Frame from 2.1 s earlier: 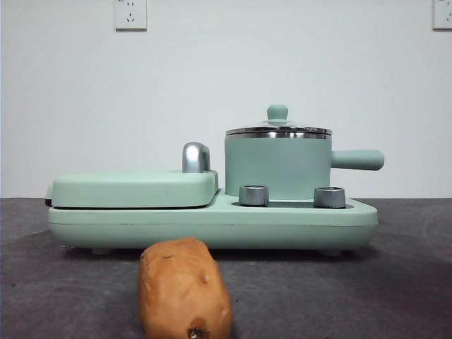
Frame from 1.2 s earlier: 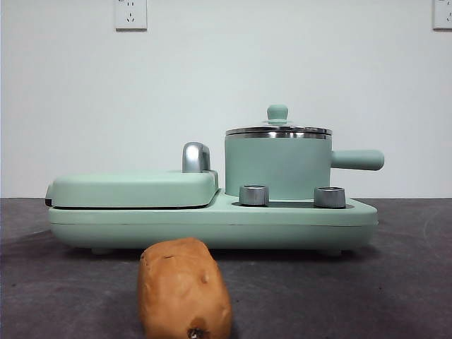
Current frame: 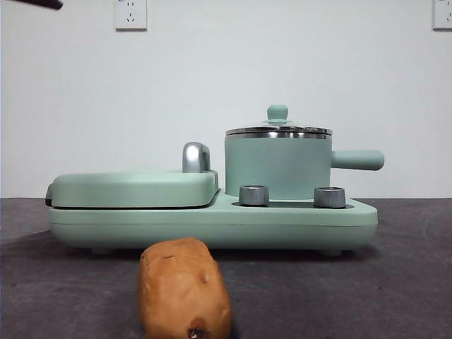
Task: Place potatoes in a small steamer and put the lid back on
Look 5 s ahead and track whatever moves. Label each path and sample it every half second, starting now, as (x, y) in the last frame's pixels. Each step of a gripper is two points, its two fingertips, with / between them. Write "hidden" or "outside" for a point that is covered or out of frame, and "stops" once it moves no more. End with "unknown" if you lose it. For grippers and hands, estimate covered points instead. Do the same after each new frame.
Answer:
glass lid with green knob: (278, 126) (278, 126) (278, 126) (278, 126) (278, 126) (278, 126) (278, 126) (270, 108) (258, 80) (161, 53) (146, 49)
left gripper: (61, 6)/(99, 0) (57, 34)/(97, 0) (97, 47)/(140, 0) (184, 63)/(228, 14) (243, 98)/(290, 72) (261, 115)/(308, 105) (266, 115)/(295, 111) (261, 93)/(282, 91) (249, 60)/(271, 59) (154, 32)/(175, 33) (139, 28)/(160, 30)
right gripper: outside outside outside outside outside outside outside outside outside (372, 0)/(428, 18) (284, 5)/(358, 77)

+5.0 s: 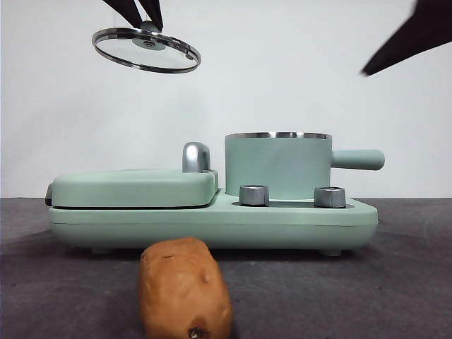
orange-brown potato: (184, 292) (184, 292) (184, 292) (188, 292) (187, 255) (215, 148) (253, 78) (279, 77) (278, 111) (274, 139) hidden
glass lid with green knob: (147, 49) (131, 51) stops
left gripper: (140, 28)/(161, 30) (124, 31)/(145, 32) (121, 31)/(143, 32) stops
right gripper: (290, 0)/(362, 73) (151, 115)/(258, 159) (106, 262)/(236, 258) (136, 291)/(227, 275) (146, 255)/(222, 236) (185, 150)/(239, 133) (231, 79)/(273, 66) (262, 75)/(297, 68) (263, 110)/(294, 106) (261, 138)/(289, 135) (261, 127)/(295, 127)

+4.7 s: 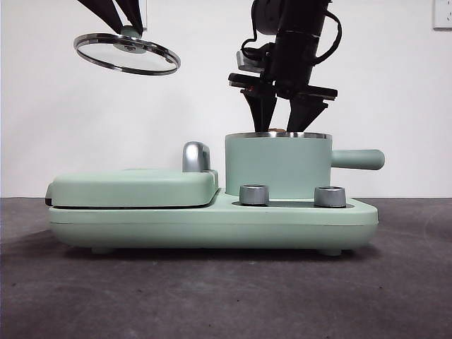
glass lid with green knob: (127, 52) (128, 52) (129, 52) (135, 51) (158, 49) (220, 64) (265, 97) (276, 121) (281, 121) (280, 125) (278, 126)
left gripper: (121, 33)/(142, 35) (122, 33)/(143, 35) (123, 33)/(144, 34) (127, 31)/(149, 32) (149, 29)/(171, 29) (209, 45)/(230, 43) (254, 81)/(275, 77) (266, 110)/(286, 106) (270, 109)/(291, 105) (270, 113)/(290, 111) (268, 114)/(289, 111)
right gripper: (262, 145)/(290, 142) (260, 111)/(299, 114) (263, 66)/(313, 75) outside outside outside outside outside outside outside outside

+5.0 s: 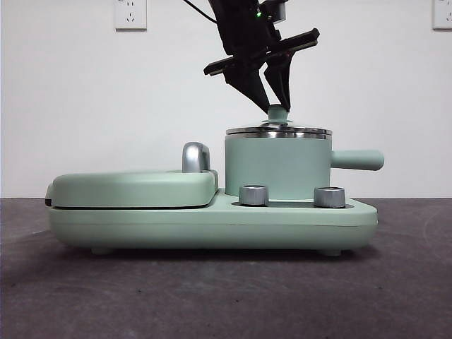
left gripper: (268, 114)/(289, 111) (240, 90)/(275, 85) (222, 75)/(266, 68) outside outside outside outside outside outside outside outside

